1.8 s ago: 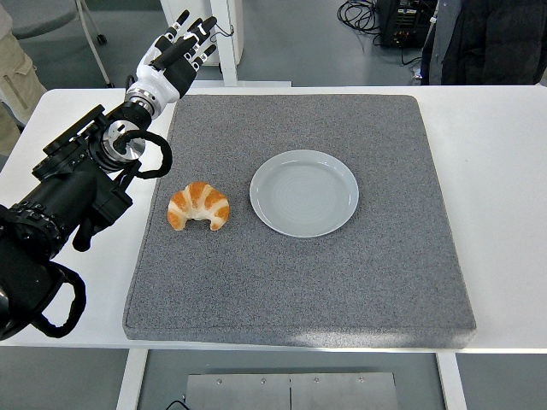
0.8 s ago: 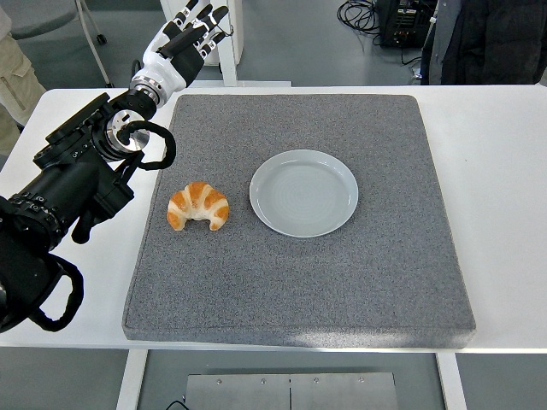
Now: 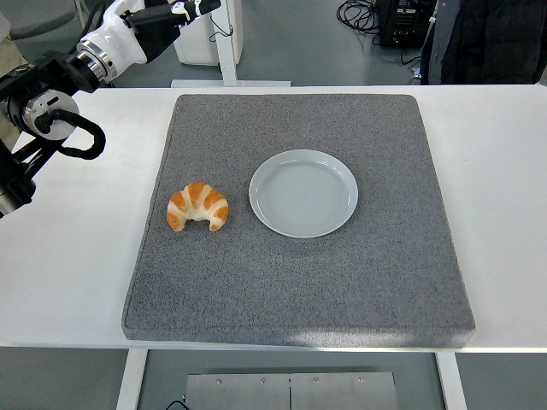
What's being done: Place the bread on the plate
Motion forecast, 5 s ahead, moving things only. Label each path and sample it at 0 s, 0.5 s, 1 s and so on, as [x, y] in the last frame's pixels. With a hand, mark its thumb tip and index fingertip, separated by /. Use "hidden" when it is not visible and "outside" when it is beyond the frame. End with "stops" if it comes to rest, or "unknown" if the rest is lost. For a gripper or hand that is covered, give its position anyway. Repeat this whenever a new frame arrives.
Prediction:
black and white robot hand: [219, 3]/[192, 0] [230, 63]/[219, 1] [216, 113]/[217, 32] [203, 162]/[217, 70] [194, 205]/[219, 123] [194, 225]/[220, 147] [199, 231]/[223, 157] [209, 226]/[227, 154] [209, 224]/[226, 151] [214, 220]/[229, 174] [218, 215]/[232, 192]

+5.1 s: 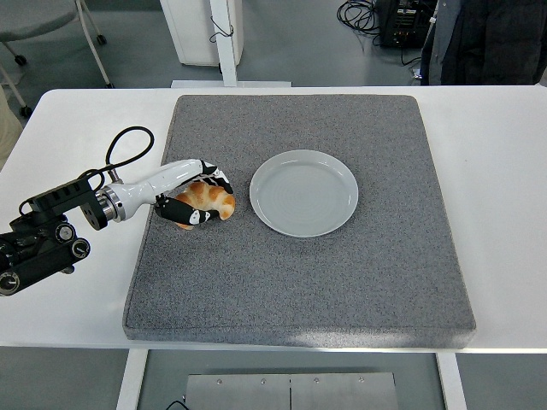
croissant: [204, 202] [188, 136] [188, 84] [224, 79] [306, 96] [344, 122] [333, 158] [315, 178] [305, 185] [306, 189] [304, 190]
black and white robot hand: [218, 214]/[232, 191] [203, 149]/[219, 126] [205, 99]/[222, 74] [240, 95]/[260, 71] [320, 115]/[342, 93] [357, 140]/[379, 121] [346, 174]/[365, 156] [327, 194]/[345, 177] [317, 200]/[334, 184] [318, 205]/[339, 180] [316, 203]/[350, 141]

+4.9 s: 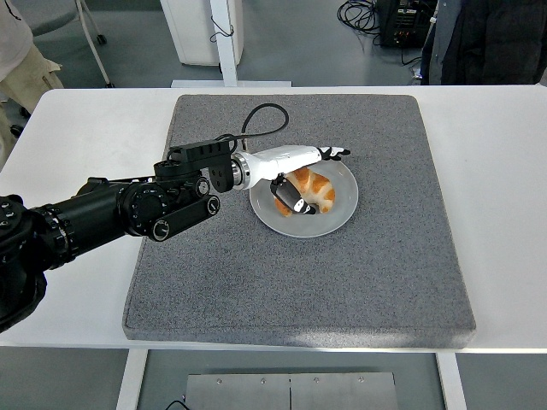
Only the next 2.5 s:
black and white robot hand: [315, 211]/[350, 152] [316, 175]/[353, 99] [298, 83]/[300, 1] [256, 8]/[230, 0] [236, 16]/[201, 0] [227, 26]/[193, 6]

